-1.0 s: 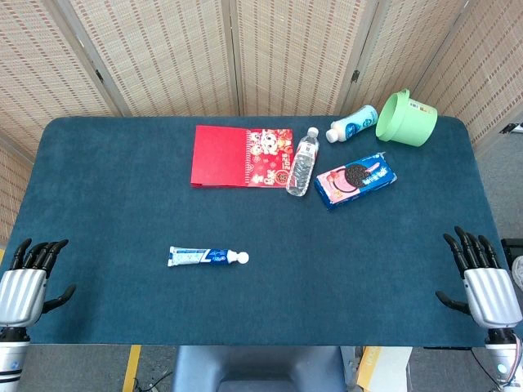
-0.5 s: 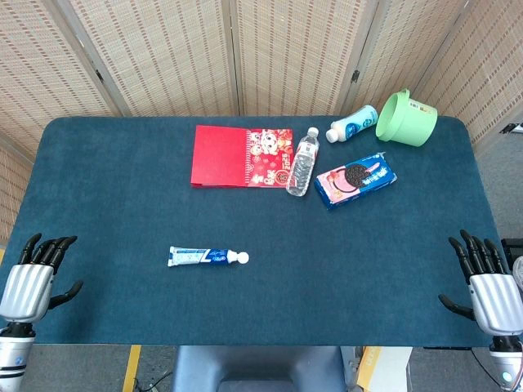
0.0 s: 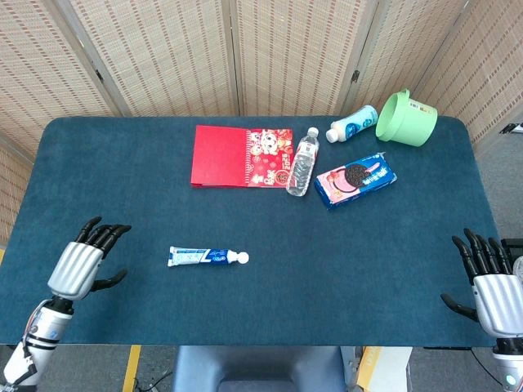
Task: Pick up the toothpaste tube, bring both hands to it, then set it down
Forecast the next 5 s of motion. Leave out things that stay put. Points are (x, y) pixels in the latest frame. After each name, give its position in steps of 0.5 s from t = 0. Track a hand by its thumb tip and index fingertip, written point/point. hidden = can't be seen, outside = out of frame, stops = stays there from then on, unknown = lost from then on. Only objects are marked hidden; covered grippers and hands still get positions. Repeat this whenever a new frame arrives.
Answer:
blue and white toothpaste tube: (208, 256) (208, 256) (208, 256) (208, 256) (208, 256) (208, 253) (209, 245) (222, 247) (245, 259) (261, 262) (262, 268)
left robot hand: (125, 272)/(130, 227) (162, 269)/(174, 229) (184, 268)/(196, 235) (191, 267)/(200, 242) (195, 266)/(202, 244) (196, 263)/(201, 243) (197, 257)/(200, 238) (206, 258)/(211, 239) (227, 268)/(234, 247) (243, 271)/(250, 250) (245, 276)/(253, 256)
right robot hand: (443, 296)/(454, 238) (444, 295)/(455, 237) (445, 295)/(456, 237) (446, 295)/(458, 236) (447, 295)/(460, 237) (447, 294)/(461, 236) (441, 292)/(453, 234) (411, 285)/(413, 227) (363, 275)/(351, 220) (325, 270)/(303, 218) (308, 270)/(278, 219)

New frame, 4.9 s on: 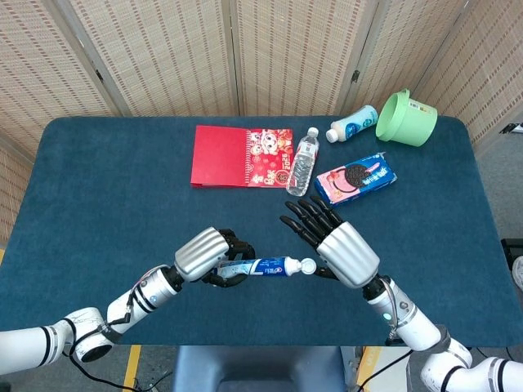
blue and white toothpaste tube: (264, 267) (256, 270) (250, 265) (246, 262) (249, 258) (254, 257) (256, 258) (257, 260) (256, 258) (243, 255) (228, 249)
left robot hand: (245, 275)/(253, 256) (242, 279)/(251, 259) (236, 275)/(245, 255) (233, 271)/(241, 251) (237, 269)/(244, 248) (243, 268)/(249, 247) (245, 268)/(252, 247) (247, 267)/(253, 247) (246, 266)/(252, 246) (231, 263)/(237, 244) (216, 257)/(224, 234)
right robot hand: (311, 270)/(281, 218) (297, 270)/(267, 223) (293, 273)/(267, 224) (289, 286)/(271, 226) (279, 289)/(262, 225) (266, 287)/(247, 223) (258, 288)/(240, 224) (254, 288)/(236, 223) (253, 287)/(236, 222) (281, 281)/(266, 214) (306, 275)/(295, 205)

